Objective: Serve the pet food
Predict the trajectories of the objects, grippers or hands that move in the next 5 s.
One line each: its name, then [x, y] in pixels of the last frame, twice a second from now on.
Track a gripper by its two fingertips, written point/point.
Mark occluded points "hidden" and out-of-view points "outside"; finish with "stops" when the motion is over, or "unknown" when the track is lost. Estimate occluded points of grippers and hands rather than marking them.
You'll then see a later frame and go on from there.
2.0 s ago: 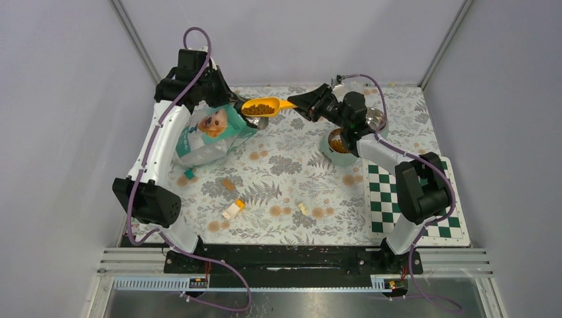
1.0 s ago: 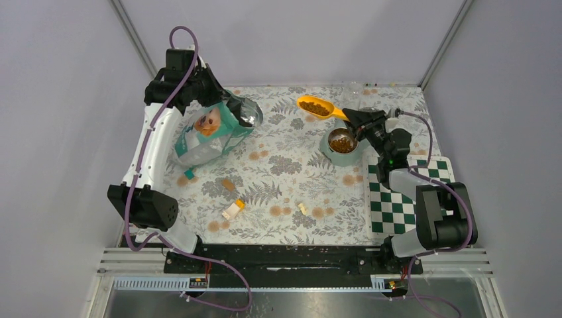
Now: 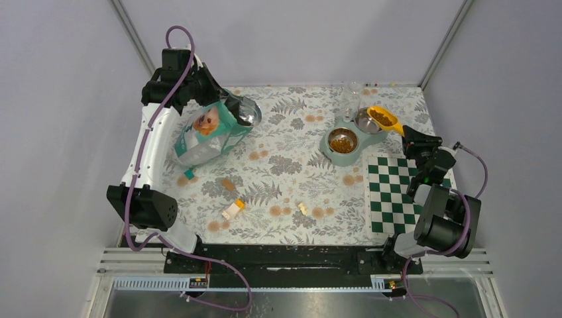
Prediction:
orange plastic scoop: [385, 119] [388, 128] [391, 131] [393, 126] [394, 117] [383, 111] [326, 113] [272, 126] [255, 127] hidden hidden
robot's left gripper: [228, 95]/[228, 95] [228, 95]/[228, 95] [228, 95]/[229, 95] [229, 95]/[229, 95] [229, 95]/[229, 95] [232, 98]/[233, 98] [241, 105]/[241, 105] [243, 107]/[244, 106] [244, 108]/[245, 108] [243, 105]/[243, 104] [242, 103]/[242, 103]
robot's right gripper: [405, 126]/[404, 130] [406, 133]/[406, 137] [409, 130]/[410, 135] [403, 123]/[406, 127] [407, 111]/[411, 116] [405, 104]/[409, 108] [344, 108]/[347, 109] [286, 113]/[291, 113] [256, 121]/[260, 121] [234, 128]/[237, 128] [236, 120]/[238, 122]

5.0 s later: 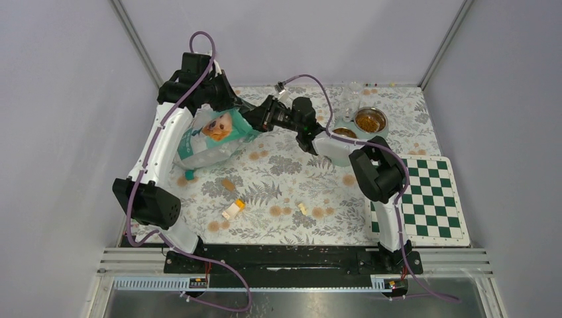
orange plastic scoop: hidden [249, 116] [257, 111] [276, 106] [317, 105] [373, 121] [392, 131] [398, 123] [396, 116] [390, 124] [344, 169]
robot's left gripper: [242, 104]/[243, 103] [242, 103]/[242, 103] [237, 101]/[238, 101] [235, 100]/[235, 100] [232, 99]/[232, 99] stops
robot's right gripper: [240, 119]/[241, 121] [260, 110]/[261, 112] [279, 103]/[279, 106] [291, 97]/[291, 100] [342, 104]/[342, 108] [396, 127]/[395, 131] [410, 135]/[410, 139] [415, 123]/[416, 128] [408, 110]/[412, 114] [402, 115]/[406, 119] [359, 157]/[362, 160]

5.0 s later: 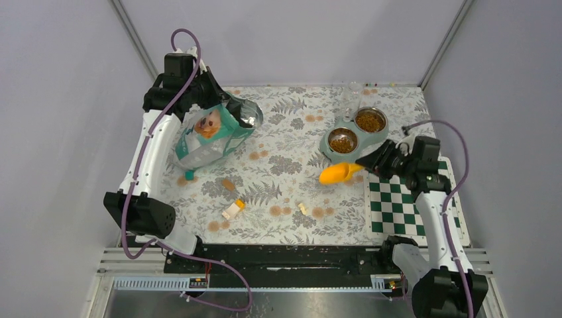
teal dog food bag: [214, 134] [214, 134] [214, 134] [214, 134] [214, 134] [213, 136] [213, 137] [217, 138] [241, 138] [254, 139] [255, 137]
orange plastic scoop: [340, 173] [322, 221] [329, 215] [335, 210] stops
robot's left gripper: [228, 98]/[229, 98] [229, 99]/[230, 99] [230, 100]/[230, 99] [230, 100]/[230, 99] [228, 101]/[229, 101] [226, 104]/[226, 104] [225, 106]/[225, 106] [227, 106]/[228, 106] [236, 100]/[236, 100] stops
robot's right gripper: [356, 161]/[359, 164] [333, 206]/[336, 208] [335, 206]/[345, 213] [345, 191]/[363, 201] [328, 162]/[342, 165] [257, 123]/[273, 118] [236, 118]/[249, 110] [245, 113]/[245, 113] [258, 100]/[258, 100] [261, 94]/[261, 94] [256, 73]/[277, 67]

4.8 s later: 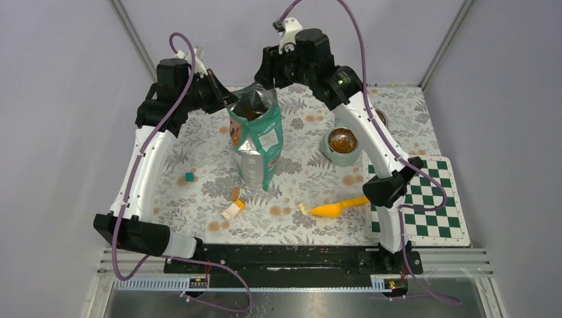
teal dog food bag: [256, 137] [254, 136] [252, 135] [253, 134] [255, 134] [257, 134] [259, 128] [266, 131] stops
robot's left gripper: [238, 99]/[239, 99] [235, 98]/[236, 97] [235, 97]/[236, 97] [232, 94]/[233, 93] [230, 81]/[239, 78] [235, 83]/[236, 82] [222, 89]/[223, 88] [185, 67]/[185, 67] [198, 82]/[219, 87] [219, 97]/[233, 112] [233, 104]/[241, 121]
robot's right gripper: [255, 78]/[267, 74] [261, 103]/[284, 92] [234, 131]/[252, 121] [244, 120]/[244, 120] [252, 123]/[252, 123] [257, 125]/[257, 125] [278, 107]/[278, 107] [290, 104]/[290, 104] [287, 111]/[302, 89] [287, 116]/[296, 99] [282, 114]/[286, 97]

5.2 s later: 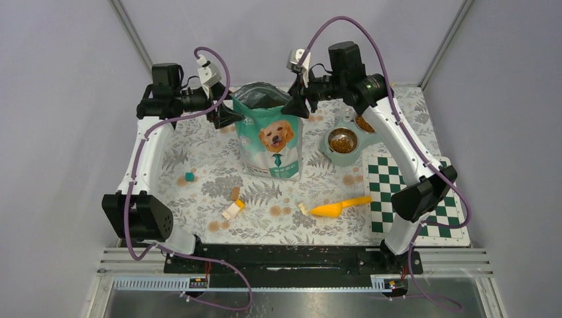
teal dog food bag: [268, 132] [268, 131] [268, 133] [271, 133] [269, 137] [269, 134] [270, 135] [270, 137] [271, 141] [274, 147] [273, 148]
robot's left gripper: [237, 98]/[244, 116] [242, 92]/[245, 102] [240, 103]/[240, 103] [233, 108]/[233, 109] [230, 112]/[232, 118] [234, 95]/[243, 117] [245, 105]/[248, 116] [246, 115]/[246, 116] [247, 116]/[247, 116] [250, 123]/[251, 125] [245, 114]/[248, 125]
robot's right gripper: [281, 112]/[284, 100] [282, 113]/[285, 99] [288, 108]/[288, 108] [292, 101]/[292, 101] [300, 113]/[304, 100] [292, 115]/[297, 92] [281, 109]/[283, 92] [281, 105]/[281, 105] [285, 109]/[285, 109] [289, 120]/[289, 120] [295, 125]/[295, 108]

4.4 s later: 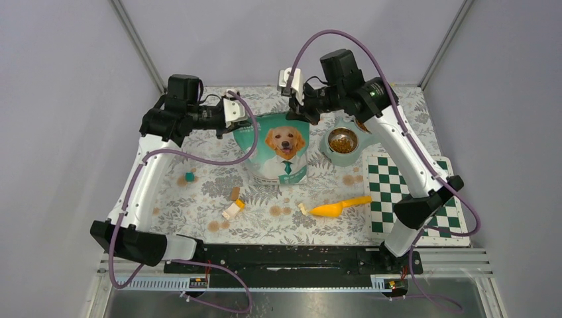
robot's left gripper: [250, 122]/[250, 123] [246, 114]/[248, 126] [242, 120]/[242, 123] [238, 122]/[238, 127] [237, 125]/[237, 126] [237, 126]/[237, 127] [242, 129]/[242, 130] stops
robot's right gripper: [288, 116]/[288, 116] [296, 123]/[297, 108] [281, 128]/[282, 113] [276, 126]/[277, 116] [280, 121]/[280, 117] [287, 124]/[287, 124] [292, 128]/[292, 128] [280, 131]/[279, 127] [277, 130]/[276, 124] [276, 128]/[276, 128] [266, 129]/[266, 128]

